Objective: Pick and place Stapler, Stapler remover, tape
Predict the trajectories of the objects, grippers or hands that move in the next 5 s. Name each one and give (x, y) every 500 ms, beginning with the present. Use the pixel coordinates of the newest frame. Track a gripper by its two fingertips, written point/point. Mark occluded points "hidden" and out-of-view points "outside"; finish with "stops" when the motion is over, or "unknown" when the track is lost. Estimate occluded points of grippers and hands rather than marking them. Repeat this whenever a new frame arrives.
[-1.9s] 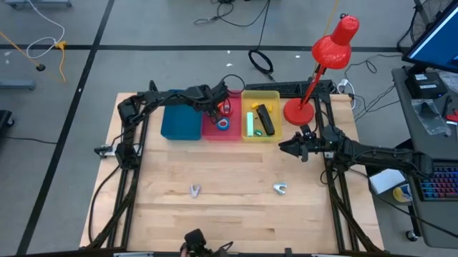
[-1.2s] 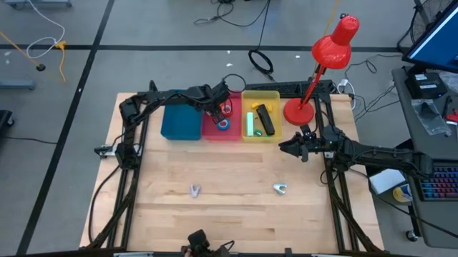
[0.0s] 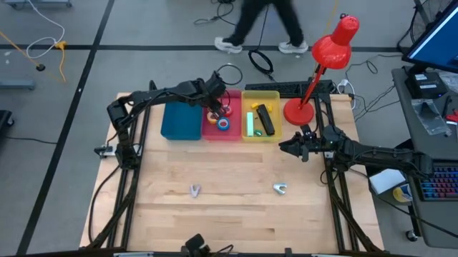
robot's left gripper: (214, 100)/(217, 105) (213, 110)/(217, 114) (210, 106)/(214, 110) (212, 98)/(215, 102) (199, 130)/(202, 134) (191, 163)/(197, 166) (186, 181)/(192, 182) (186, 185)/(192, 186) (186, 186)/(192, 187) (190, 186)/(191, 186) (198, 173)/(198, 173)

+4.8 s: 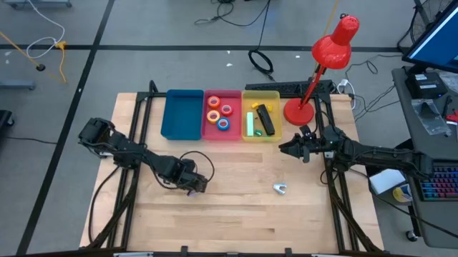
lavender staple remover: (193, 191) hidden (187, 106) (187, 107) hidden hidden (187, 106) stops
robot's left gripper: (192, 185)/(192, 185) (187, 130)/(187, 130) (182, 100)/(182, 100) (184, 102)/(185, 102) (189, 100)/(193, 101) (205, 125)/(208, 128) (199, 152)/(200, 155) (195, 157)/(196, 160) stops
robot's right gripper: (280, 150)/(279, 147) (280, 150)/(279, 147) (280, 149)/(279, 147) (280, 149)/(279, 147) (280, 149)/(279, 147) (288, 161)/(283, 158) (282, 167)/(280, 164) (293, 184)/(292, 180) (285, 184)/(284, 180) stops

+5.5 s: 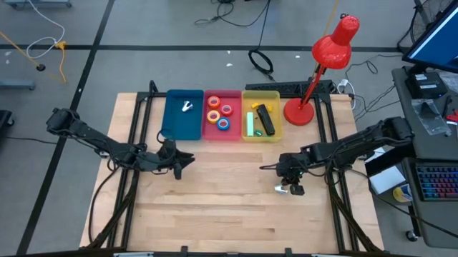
light blue staple remover: (281, 188) (255, 168) (234, 136) (224, 139) (225, 142) (225, 143) (225, 142) (225, 142) (225, 143) (225, 143) (225, 149)
robot's left gripper: (195, 156)/(196, 159) (197, 147)/(198, 150) (208, 131)/(210, 135) (222, 133)/(223, 137) (224, 146)/(224, 150) (224, 145)/(224, 149) (224, 151)/(223, 155) (225, 148)/(224, 152) (228, 147)/(227, 151) (227, 148)/(227, 149) (227, 154)/(227, 155)
robot's right gripper: (282, 185)/(282, 184) (259, 163)/(259, 163) (240, 132)/(240, 131) (229, 134)/(229, 134) (231, 136)/(231, 136) (230, 136)/(230, 136) (230, 133)/(230, 133) (230, 137)/(230, 137) stops

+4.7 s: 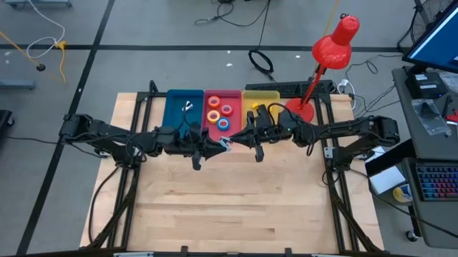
light blue staple remover: (225, 143) (225, 153) (192, 122) (190, 120) hidden (181, 122) stops
robot's left gripper: (227, 148)/(227, 149) (226, 158)/(226, 158) (190, 125)/(191, 125) (187, 116)/(188, 116) (181, 122)/(182, 123) (178, 123)/(180, 125) (177, 120)/(180, 124) (177, 119)/(181, 123) (179, 143)/(180, 148) (179, 150)/(179, 155) (177, 162)/(176, 168)
robot's right gripper: (230, 137)/(230, 137) (234, 140)/(233, 134) (245, 133)/(245, 126) (245, 129)/(246, 122) (246, 131)/(247, 124) (246, 131)/(247, 124) (246, 131)/(247, 124) (252, 129)/(253, 123) (277, 132)/(279, 127) (295, 133)/(297, 129) (288, 136)/(289, 132)

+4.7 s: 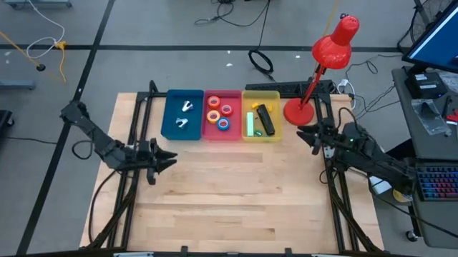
robot's left gripper: (178, 155)/(178, 161) (175, 166)/(174, 172) (168, 172)/(168, 178) (162, 174)/(161, 180) (162, 173)/(161, 179) (177, 156)/(178, 161) (179, 147)/(179, 152) stops
robot's right gripper: (296, 132)/(298, 128) (286, 140)/(286, 136) (290, 142)/(291, 138) (287, 145)/(289, 141) (288, 144)/(290, 140) (287, 148)/(289, 144) stops

